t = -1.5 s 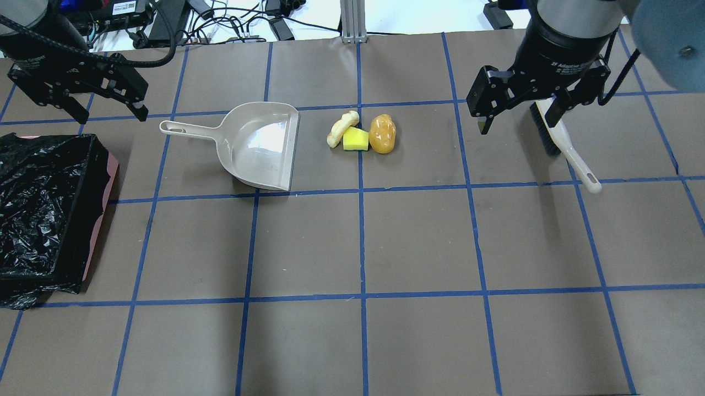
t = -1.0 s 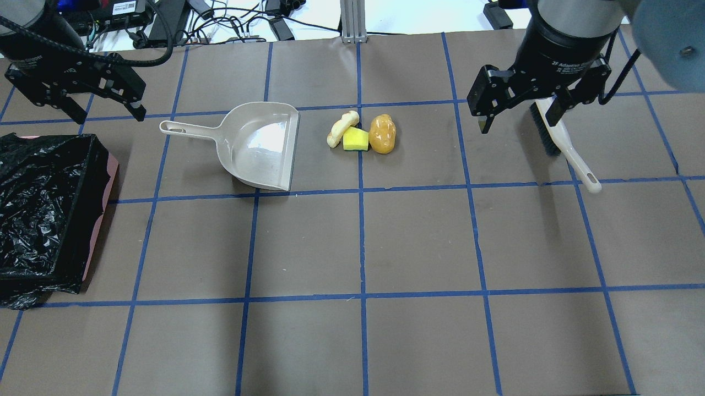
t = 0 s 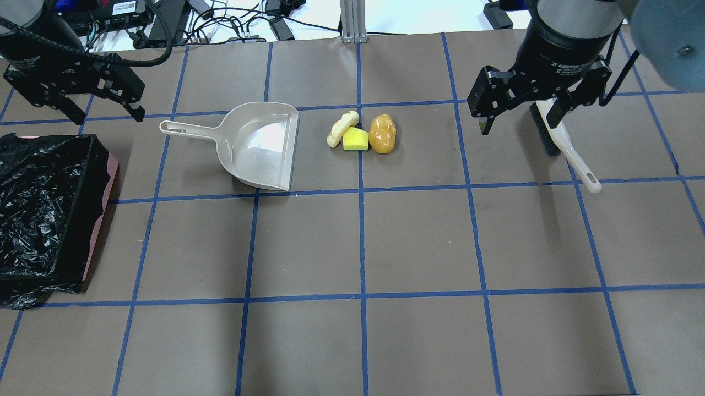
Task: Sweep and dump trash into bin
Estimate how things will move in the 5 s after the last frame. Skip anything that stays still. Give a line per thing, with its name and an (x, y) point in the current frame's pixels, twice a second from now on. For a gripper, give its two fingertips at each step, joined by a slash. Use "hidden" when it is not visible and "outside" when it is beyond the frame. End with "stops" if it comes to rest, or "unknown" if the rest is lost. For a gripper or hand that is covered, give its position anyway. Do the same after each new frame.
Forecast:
robot's left gripper: (86, 122)/(142, 119) (86, 122)/(142, 119) (86, 123)/(142, 120) (87, 123)/(142, 120) (86, 123)/(142, 120) (87, 123)/(142, 120) (86, 123)/(142, 120) (92, 125)/(146, 122) (122, 117)/(165, 125) (149, 100)/(174, 126) (176, 106)/(177, 139)
robot's right gripper: (485, 131)/(546, 125) (486, 130)/(547, 125) (490, 129)/(551, 124) (544, 141)/(604, 138) (570, 152)/(623, 145) (581, 154)/(626, 144) (577, 164)/(617, 156) (570, 173)/(607, 165) (568, 177)/(604, 171) (569, 178)/(600, 174) (573, 177)/(592, 175)

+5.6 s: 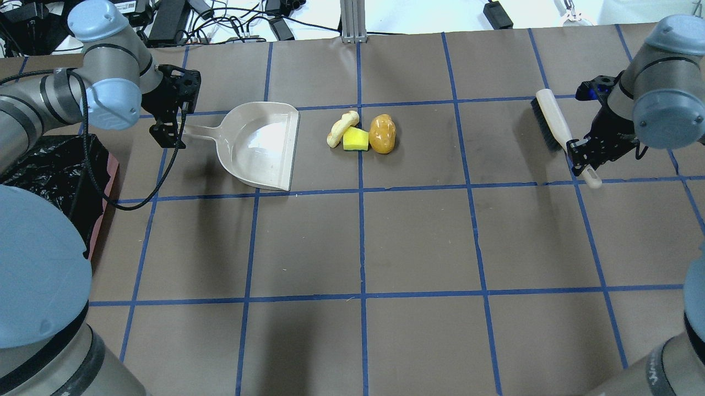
white hand brush with black bristles: (561, 132) (543, 126) (512, 124) (478, 125) (453, 130) (427, 135) (407, 134) (395, 135) (383, 136) (366, 134) (350, 135)
pale curved food piece: (342, 126) (342, 126) (342, 126) (342, 126) (342, 126) (342, 126) (342, 126) (337, 123) (332, 119) (329, 119) (322, 118)
yellow sponge block: (356, 140) (356, 140) (356, 140) (356, 140) (356, 140) (356, 140) (356, 140) (346, 139) (335, 139) (322, 144) (307, 147)
orange-brown toy potato: (382, 134) (382, 134) (382, 134) (382, 134) (382, 134) (382, 134) (382, 134) (373, 135) (361, 136) (345, 137) (330, 139)
robot's left gripper: (189, 116)/(182, 148) (193, 121)/(186, 150) (192, 129)/(190, 141) stops
robot's right gripper: (575, 173)/(586, 172) (556, 167)/(567, 165) (521, 164)/(532, 163) (482, 166)/(493, 166) (452, 171)/(464, 172) (425, 175)/(436, 176) (406, 173)/(418, 173) (392, 178)/(403, 179) (379, 177)/(390, 178) (361, 173)/(372, 174) (347, 175)/(359, 175)

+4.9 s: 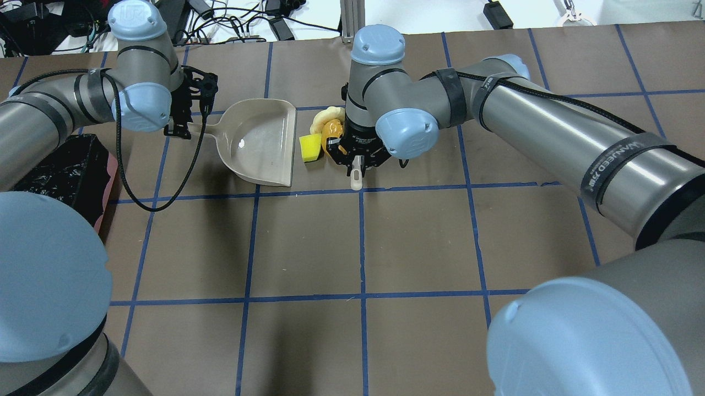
white hand brush with black bristles: (355, 134) (336, 138) (313, 144) (290, 148) (275, 152) (265, 153) (271, 150) (291, 139) (345, 119) (435, 106) (511, 106)
pale curved food piece: (325, 118) (312, 120) (296, 123) (272, 130) (257, 133) stops
yellow sponge block: (311, 147) (293, 147) (273, 149) (253, 156) (242, 155) stops
orange-brown toy potato: (334, 139) (317, 141) (296, 144) (277, 148) hidden hidden hidden hidden (263, 152) stops
robot's right gripper: (350, 174)/(361, 174) (332, 179)/(343, 180) (306, 185)/(317, 187) (283, 187)/(294, 189) (266, 189)/(277, 192) (251, 191)/(262, 194) (257, 187)/(269, 190) (277, 184)/(289, 187) (340, 160)/(352, 162) (432, 148)/(446, 149) (523, 146)/(536, 146)

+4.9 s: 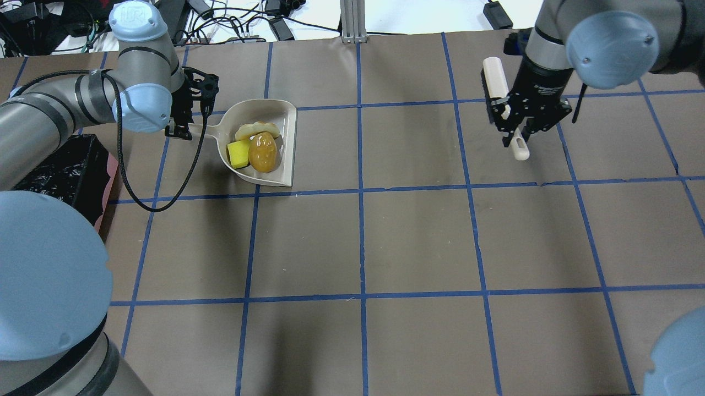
white hand brush with black bristles: (502, 103) (541, 113) (549, 120) (554, 126) (558, 131) stops
robot's right gripper: (506, 145)/(519, 145) (551, 153)/(563, 153) (562, 161)/(574, 161) (565, 166)/(577, 165) (569, 169)/(580, 168) (570, 170)/(581, 169) (569, 171)/(581, 170) (564, 170)/(588, 168) (567, 156)/(611, 153) (573, 136)/(624, 131) (547, 134)/(604, 127)

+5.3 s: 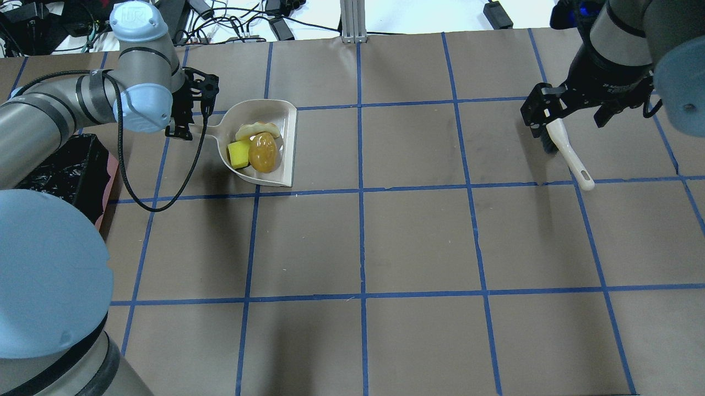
beige dustpan: (250, 141) (250, 141) (250, 141) (250, 141) (250, 141) (248, 139) (231, 129) (188, 123) (83, 154) (10, 178) (0, 187)
pale curved food piece: (257, 130) (257, 130) (257, 130) (257, 130) (257, 130) (255, 127) (238, 117) (198, 110) (96, 142) (20, 166) hidden
yellow sponge block: (239, 154) (239, 154) (239, 154) (239, 154) (239, 154) (237, 152) (220, 144) (178, 140) (67, 174) hidden hidden
orange-brown toy potato: (263, 152) (263, 152) (263, 152) (263, 152) (263, 152) (261, 150) (246, 140) (205, 135) (97, 170) (18, 198) hidden
robot's left gripper: (190, 129)/(188, 141) (191, 130)/(188, 141) (190, 129)/(188, 140) (190, 129)/(188, 140) (190, 129)/(188, 140) (190, 128)/(187, 140) (173, 118)/(171, 130) (118, 117)/(116, 129) outside outside outside
robot's right gripper: (535, 133)/(594, 124) (523, 139)/(582, 130) (521, 153)/(579, 144) (513, 153)/(570, 146) (513, 151)/(570, 144) (514, 151)/(571, 144) (515, 151)/(573, 145) (514, 150)/(572, 145) (513, 151)/(571, 146) (513, 151)/(571, 146) (522, 148)/(582, 141)

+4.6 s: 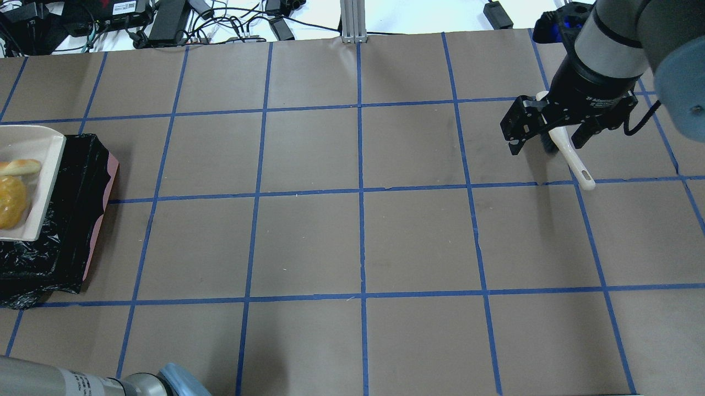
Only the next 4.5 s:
beige dustpan: (0, 181) (0, 188) (0, 194) hidden hidden hidden hidden (0, 148) (17, 121) (100, 106)
pale curved food piece: (9, 168) hidden hidden hidden (14, 212) (34, 209) (41, 208) stops
orange-brown toy potato: (7, 201) hidden hidden hidden (18, 252) stops
robot's left gripper: outside outside outside outside outside outside outside outside outside (41, 94)/(37, 109)
robot's right gripper: (514, 151)/(572, 145) (525, 147)/(584, 140) (526, 144)/(587, 137) (516, 142)/(575, 137) stops

